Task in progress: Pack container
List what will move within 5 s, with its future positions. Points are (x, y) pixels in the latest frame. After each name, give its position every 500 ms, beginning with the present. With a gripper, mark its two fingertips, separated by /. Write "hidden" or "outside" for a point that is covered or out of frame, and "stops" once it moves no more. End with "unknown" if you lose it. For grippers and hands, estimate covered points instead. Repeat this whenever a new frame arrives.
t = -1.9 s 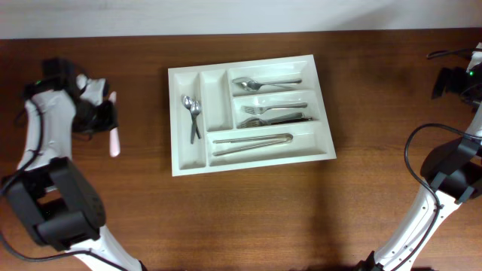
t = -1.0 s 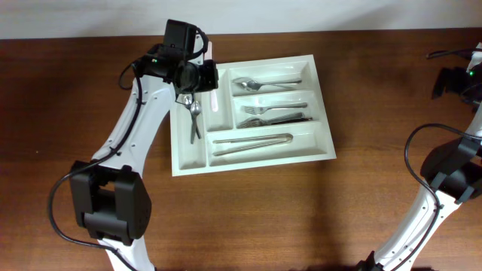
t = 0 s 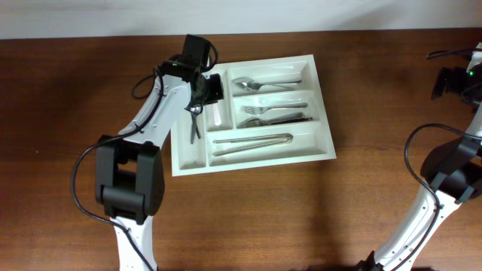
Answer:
robot's left gripper: (212, 98)/(214, 97) (210, 99)/(216, 98) (201, 93)/(225, 90) (142, 26)/(183, 22) (59, 55)/(107, 43) (52, 77)/(104, 65) (53, 153)/(109, 137) (102, 197)/(142, 179) (112, 205)/(150, 189) (106, 163)/(152, 164) (132, 171)/(173, 179)

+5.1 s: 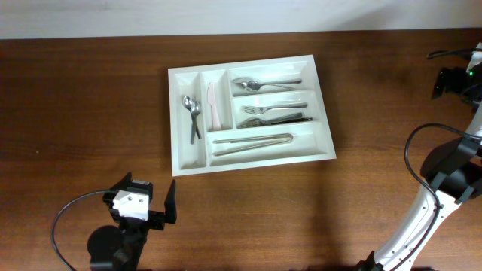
robot's left gripper: (131, 174)/(172, 180) (125, 166)/(167, 171) (129, 170)/(170, 174) stops
robot's right gripper: (433, 96)/(471, 109) (433, 96)/(471, 109) (433, 96)/(471, 109) (433, 96)/(471, 109) (433, 96)/(471, 109) (433, 96)/(471, 109) (435, 91)/(473, 103) (454, 14)/outside (433, 23)/outside (395, 96)/(456, 93) (365, 139)/(421, 130)

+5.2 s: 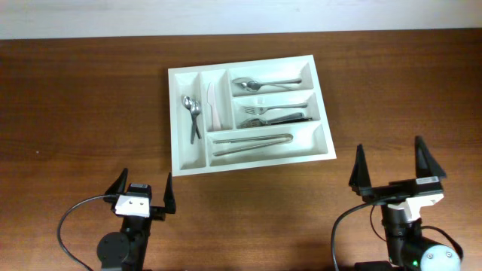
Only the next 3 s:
robot's right gripper: (360, 145)/(413, 137) (354, 157)/(404, 150) (343, 159)/(388, 152) (333, 169)/(372, 162) stops

